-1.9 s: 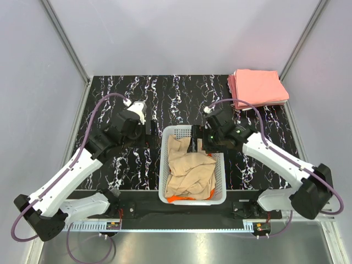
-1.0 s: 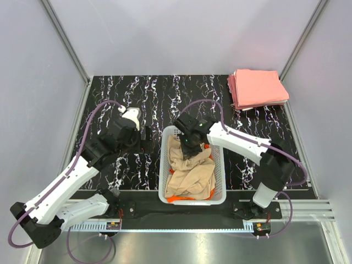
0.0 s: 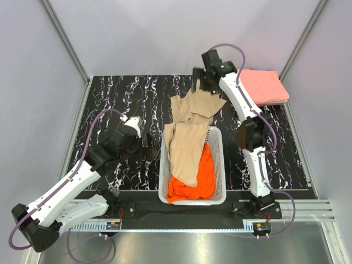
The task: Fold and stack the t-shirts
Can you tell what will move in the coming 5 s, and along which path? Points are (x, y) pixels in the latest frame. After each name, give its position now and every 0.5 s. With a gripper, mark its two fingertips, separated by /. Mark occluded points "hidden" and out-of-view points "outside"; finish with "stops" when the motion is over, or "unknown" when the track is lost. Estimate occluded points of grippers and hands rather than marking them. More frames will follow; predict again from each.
tan t-shirt: (190, 129) (190, 128) (190, 128) (190, 127) (189, 123) (188, 116) (188, 112) (188, 115) stops
white plastic laundry basket: (192, 165) (192, 165) (192, 165) (192, 165) (192, 165) (192, 165) (190, 165) (159, 150) (143, 145) (140, 145) (98, 145)
orange t-shirt: (191, 172) (191, 172) (191, 172) (191, 172) (191, 172) (191, 172) (190, 171) (158, 156) (144, 151) (142, 150) (100, 151)
robot's left gripper: (138, 152)/(157, 153) (140, 152)/(158, 152) (139, 155)/(157, 155) (139, 156)/(157, 155) (139, 157)/(157, 157) (143, 159)/(160, 159) (162, 165)/(164, 165) (132, 154)/(134, 153) (105, 137)/(126, 132) (176, 137)/(194, 140) (136, 153)/(154, 150)
robot's right gripper: (193, 93)/(210, 94) (190, 120)/(207, 121) (188, 131)/(204, 130) (193, 145)/(209, 145) (191, 121)/(191, 121) (185, 50)/(202, 51) (190, 105)/(207, 105) (195, 115)/(212, 115) (198, 122)/(215, 123) (204, 121)/(222, 122) (206, 122)/(224, 123)

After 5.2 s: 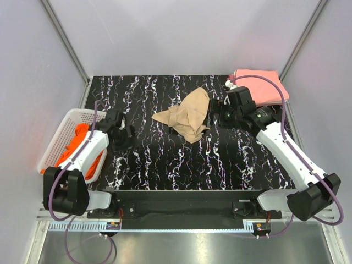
tan t-shirt: (188, 116) (188, 116) (188, 116) (188, 116) (188, 116) (188, 116) (188, 115) (187, 110) (200, 113) (186, 159) (160, 132)
robot's left gripper: (120, 154)/(138, 149) (109, 142)/(125, 132) (130, 129)/(146, 122) (145, 124)/(159, 117) (159, 116)/(159, 116) (160, 116)/(160, 116) (159, 117)/(159, 117) (145, 87)/(145, 87) (118, 71)/(118, 71) (68, 72)/(68, 72) (95, 63)/(95, 63)
robot's right gripper: (205, 123)/(223, 124) (203, 130)/(221, 132) (199, 133)/(216, 135) (191, 127)/(206, 128) (195, 119)/(208, 121) (196, 118)/(206, 118) (199, 115)/(199, 115) (216, 77)/(216, 77) (253, 70)/(253, 70) (287, 82)/(287, 82) (218, 68)/(225, 69)

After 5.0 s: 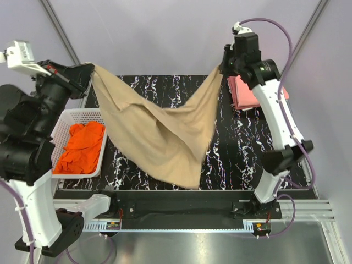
tan t-shirt: (161, 132) (155, 126) (154, 125) (154, 125) (154, 125) (154, 125) (155, 123) (161, 117) (167, 125) (173, 144) (174, 148)
robot's left gripper: (92, 62)/(92, 62) (124, 112)/(124, 112) (119, 108)/(119, 108) (119, 110)/(119, 110) (118, 111)/(118, 111) (116, 110)/(116, 110) (112, 102)/(112, 102) (86, 62)/(86, 62) (24, 46)/(24, 46) (121, 57)/(121, 57) (125, 106)/(133, 101)
robot's right gripper: (220, 68)/(224, 68) (204, 119)/(219, 122) (170, 128)/(178, 130) (166, 129)/(173, 130) (165, 132)/(172, 133) (167, 134)/(167, 134) (170, 121)/(170, 121) (209, 75)/(209, 75) (323, 82)/(323, 82) (241, 87)/(241, 87) (216, 105)/(229, 108)

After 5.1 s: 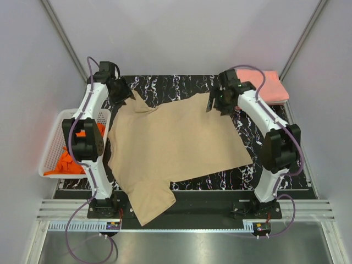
tan t-shirt: (173, 147) (173, 147) (173, 147) (173, 146) (173, 146) (173, 147) (175, 147) (178, 145) (178, 144) (178, 143) (178, 138)
robot's left gripper: (126, 104)/(134, 99) (135, 111)/(141, 107) (134, 108)/(141, 104) (143, 91)/(146, 89) (141, 104)/(154, 98) (137, 109)/(149, 104) (146, 95)/(156, 90) (161, 96)/(172, 88) (127, 99)/(141, 90) (126, 132)/(141, 124) (128, 142)/(143, 134)
robot's right gripper: (207, 111)/(220, 114) (193, 129)/(206, 131) (196, 133)/(208, 135) (198, 139)/(210, 140) (198, 137)/(210, 139) (205, 133)/(217, 136) (206, 141)/(218, 147) (214, 139)/(225, 146) (178, 117)/(190, 122) (164, 114)/(174, 119) (169, 101)/(179, 107)

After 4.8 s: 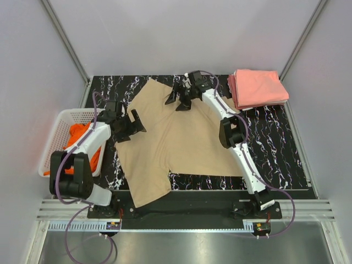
tan t-shirt: (178, 140) (178, 134) (178, 134) (178, 134) (178, 134) (178, 134) (178, 134) (179, 135) (180, 135) (181, 130) (181, 126)
robot's left gripper: (130, 138)/(145, 130) (127, 156)/(143, 149) (129, 188)/(145, 182) (133, 195)/(146, 191) (141, 191)/(141, 191) (141, 190)/(141, 190) (140, 189)/(140, 189) (141, 177)/(141, 177) (127, 168)/(127, 168) (131, 137)/(131, 137) (139, 111)/(139, 111)
robot's right gripper: (166, 105)/(176, 111) (170, 100)/(179, 106) (186, 116)/(202, 120) (219, 145)/(236, 153) (233, 159)/(247, 173) (240, 169)/(247, 176) (245, 171)/(245, 171) (245, 164)/(245, 164) (250, 166)/(250, 166) (248, 151)/(248, 151) (246, 142)/(246, 142)

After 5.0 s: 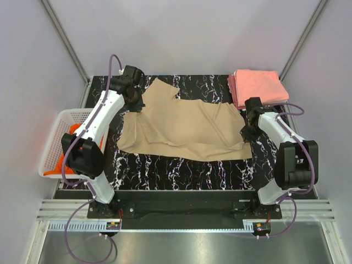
tan t-shirt: (181, 126) (181, 125) (181, 125) (181, 125) (181, 125) (181, 125) (185, 126) (189, 127) (189, 127) (189, 125) (190, 119)
robot's left gripper: (139, 111)/(139, 111) (141, 103)/(142, 103) (128, 116)/(140, 113) (123, 149)/(138, 141) (120, 148)/(132, 137) (117, 147)/(129, 137) (120, 144)/(134, 135) (127, 161)/(139, 154) (127, 158)/(138, 150) (129, 152)/(134, 148) (135, 130)/(135, 130)
robot's right gripper: (246, 142)/(246, 142) (246, 141)/(246, 141) (244, 135)/(255, 147) (241, 152)/(251, 163) (243, 154)/(246, 158) (245, 155)/(245, 155) (253, 154)/(253, 154) (254, 153)/(254, 153) (253, 154)/(253, 154) (253, 154)/(253, 154) (254, 141)/(254, 141)

